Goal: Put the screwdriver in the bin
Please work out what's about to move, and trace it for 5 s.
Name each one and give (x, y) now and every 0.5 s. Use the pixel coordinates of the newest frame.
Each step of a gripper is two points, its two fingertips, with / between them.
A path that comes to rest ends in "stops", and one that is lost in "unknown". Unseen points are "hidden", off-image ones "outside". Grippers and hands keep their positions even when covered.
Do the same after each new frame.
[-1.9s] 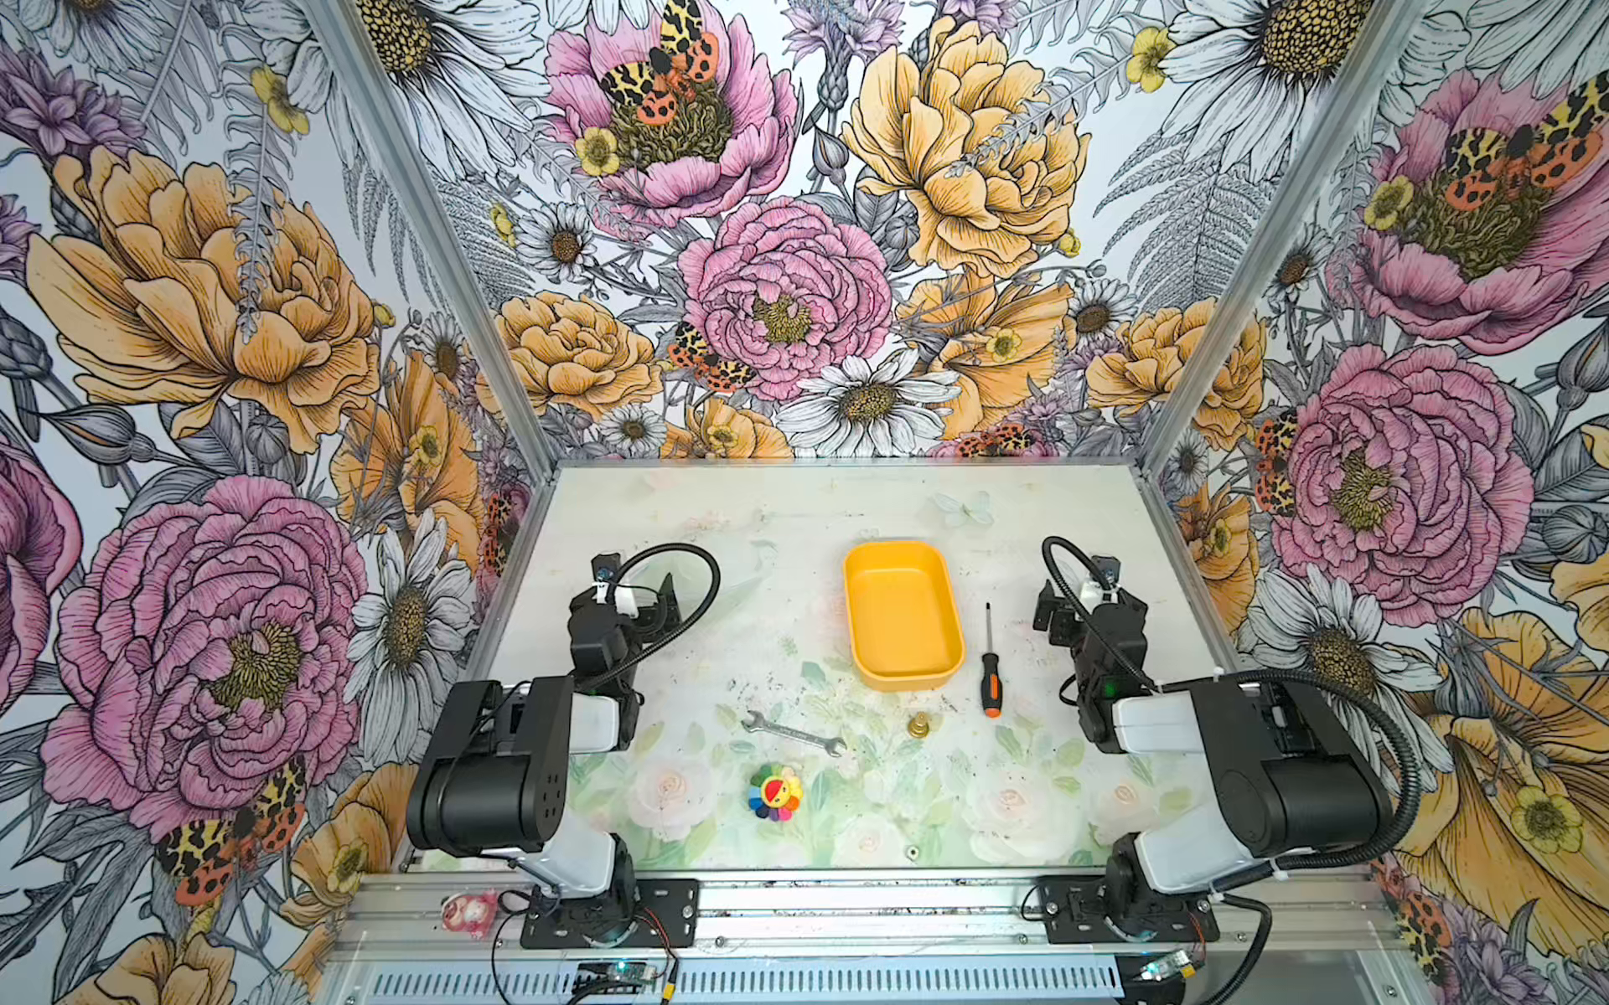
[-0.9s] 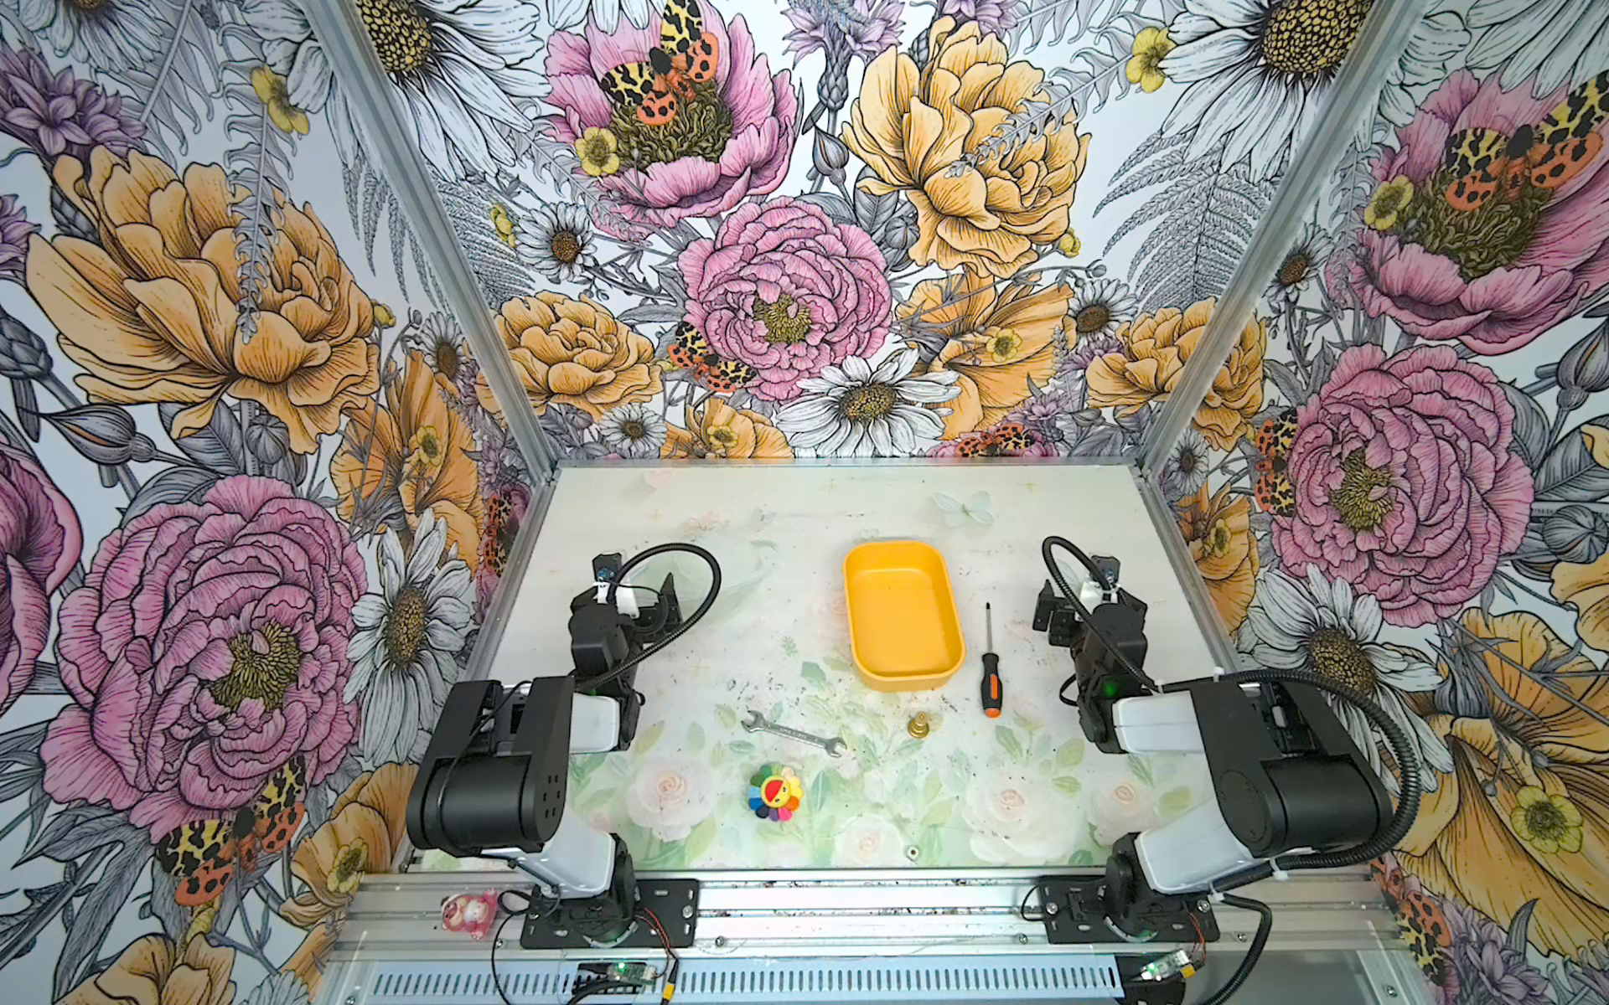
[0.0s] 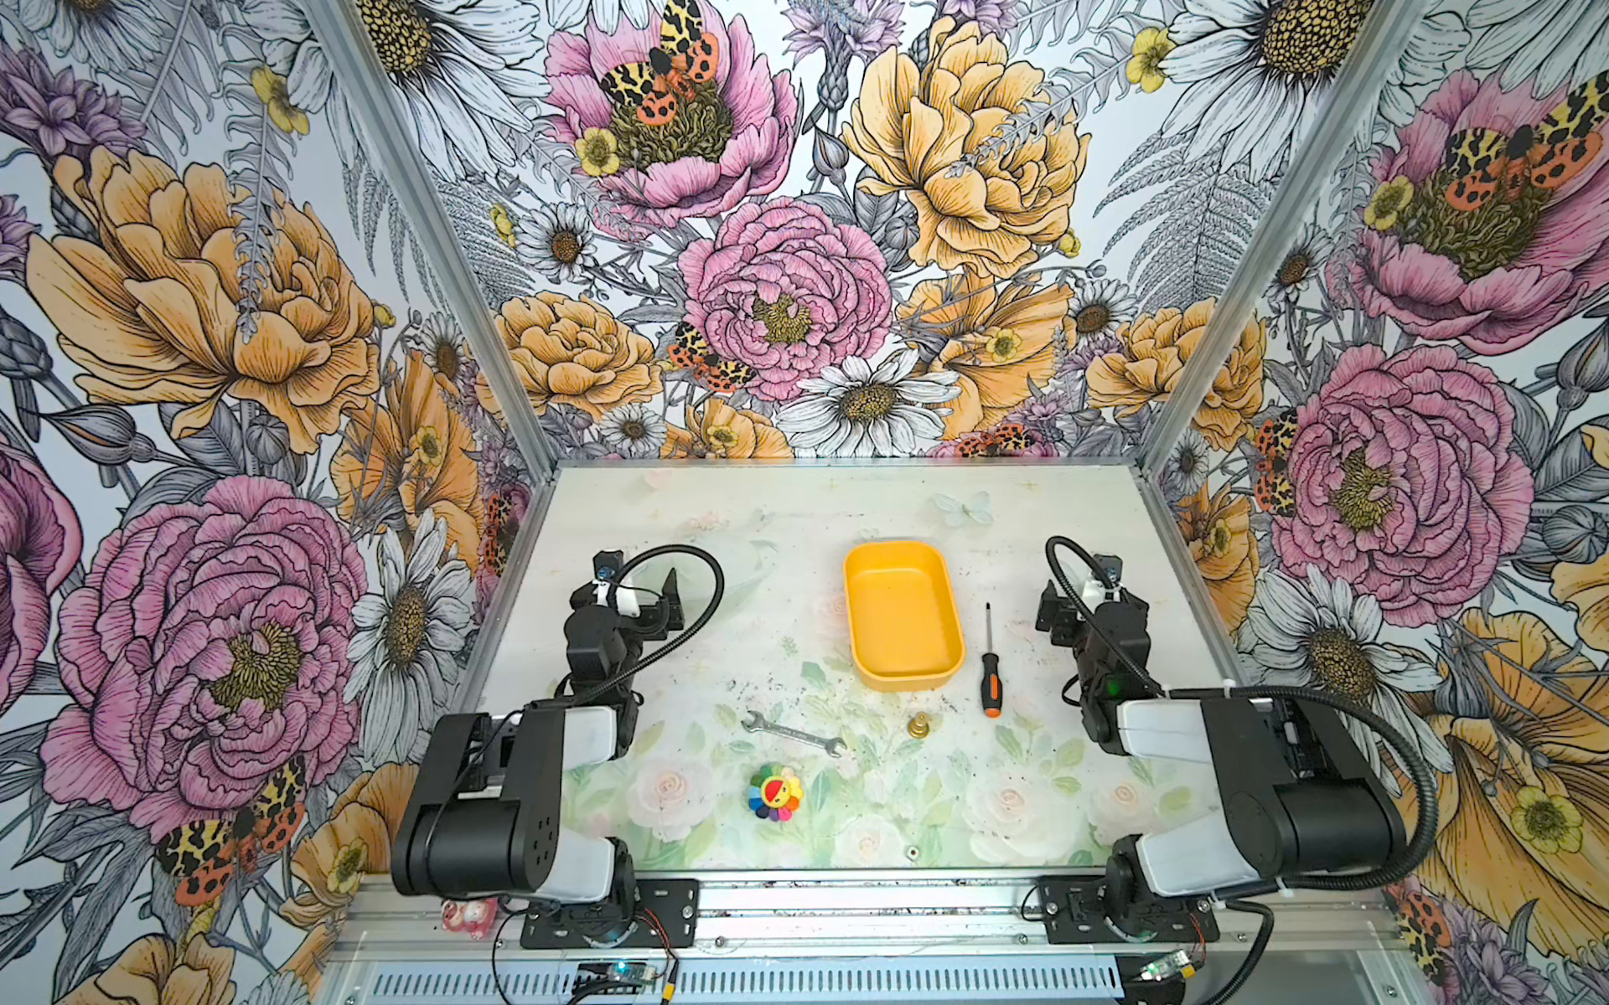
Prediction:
black and orange screwdriver: (991, 671) (991, 671) (991, 671) (991, 671) (991, 671) (985, 569) (918, 568) (903, 601) (902, 623) stops
left gripper: (616, 570)/(674, 568) (669, 564)/(727, 568) (694, 576)/(747, 581) (699, 580)/(751, 583) (701, 580)/(754, 585) (707, 584)/(760, 589) stops
right gripper: (1051, 580)/(1106, 580) (1018, 598)/(1073, 598) (989, 653)/(1038, 653) (983, 665)/(1022, 665) (983, 668)/(1004, 668) (976, 576)/(998, 576) (910, 574)/(931, 574) (893, 602)/(913, 602) (890, 621)/(913, 621) stops

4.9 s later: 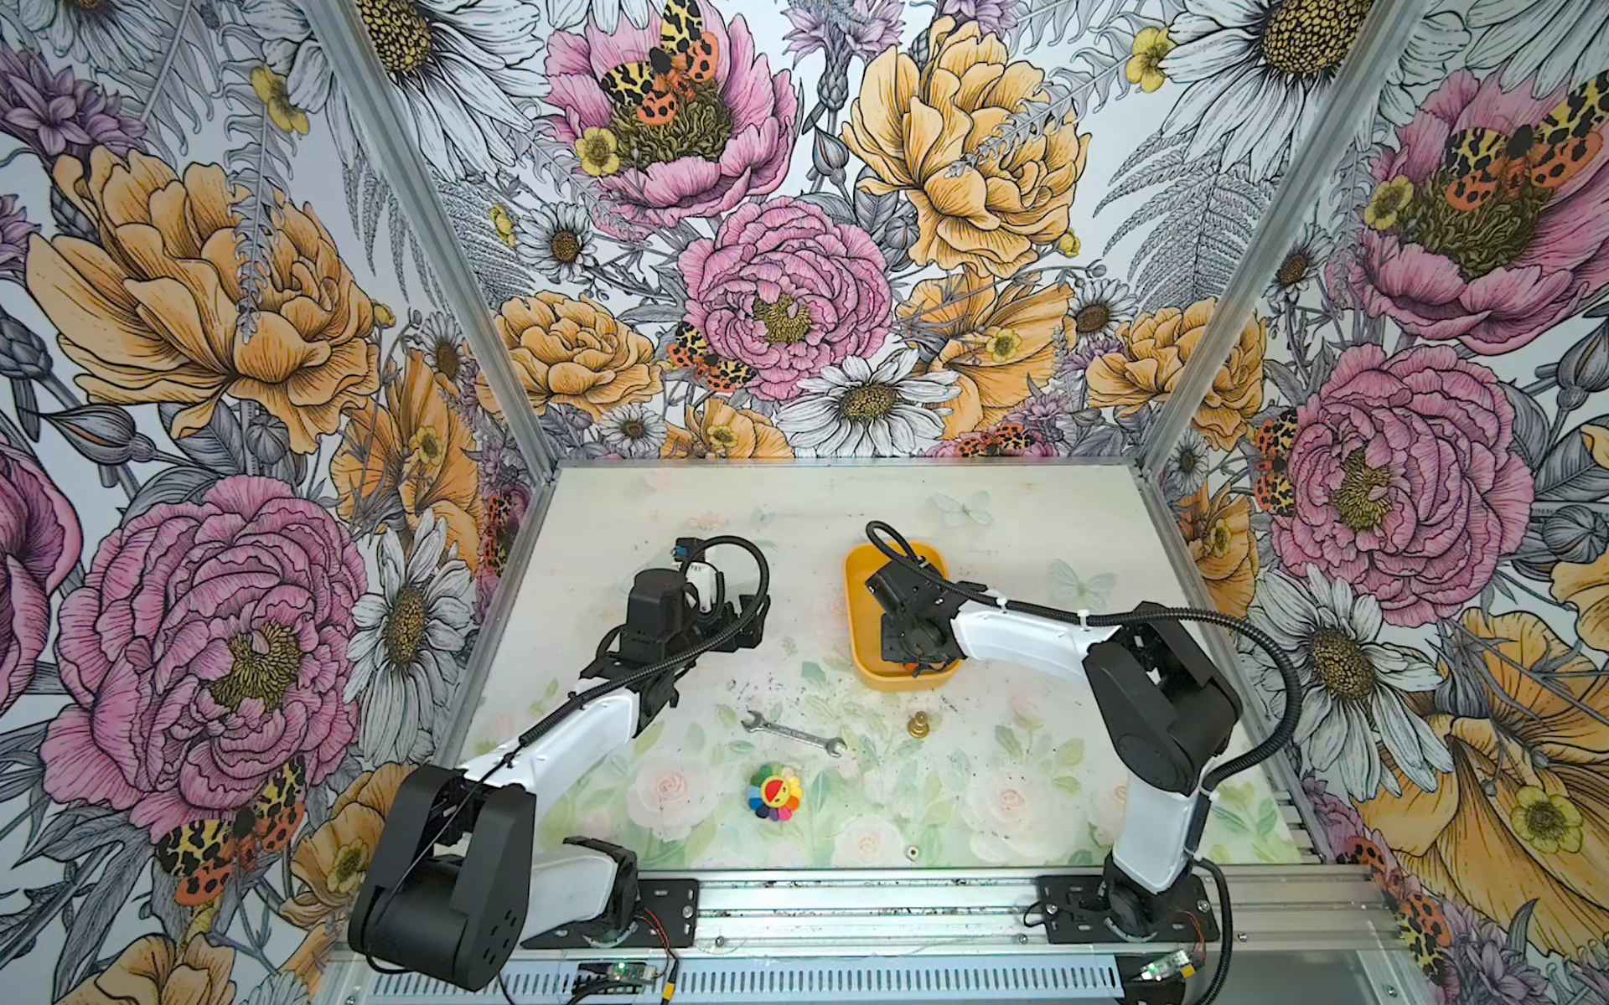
left gripper: (714, 590)/(767, 595) (716, 593)/(769, 598) (714, 591)/(767, 596) (706, 578)/(761, 583) (686, 567)/(741, 574) (631, 575)/(688, 579) (618, 582)/(676, 582) stops
right gripper: (888, 628)/(918, 628) (882, 628)/(928, 628) (903, 605)/(953, 605) (1010, 596)/(1064, 596) (1058, 601)/(1111, 601) (1057, 597)/(1110, 597) (1054, 591)/(1107, 591) stops

